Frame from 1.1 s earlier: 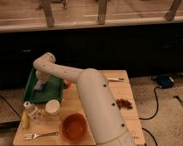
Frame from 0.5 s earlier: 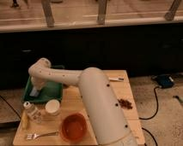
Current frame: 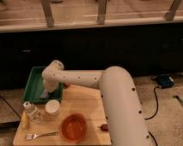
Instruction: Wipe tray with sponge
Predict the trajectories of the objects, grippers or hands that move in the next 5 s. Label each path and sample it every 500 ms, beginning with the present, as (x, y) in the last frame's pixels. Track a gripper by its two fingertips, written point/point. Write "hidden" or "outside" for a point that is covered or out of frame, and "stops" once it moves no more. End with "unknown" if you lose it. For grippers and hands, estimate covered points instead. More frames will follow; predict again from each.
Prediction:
blue sponge: (45, 94) (44, 89) (43, 84) (38, 89) (45, 93) (45, 89) (46, 84) stops
robot's right gripper: (51, 92)/(49, 91) (55, 83)/(54, 82) (46, 82)/(44, 81) (40, 88)/(39, 88) (50, 91)/(49, 90) (54, 84)/(52, 83) (49, 81)/(48, 80) stops

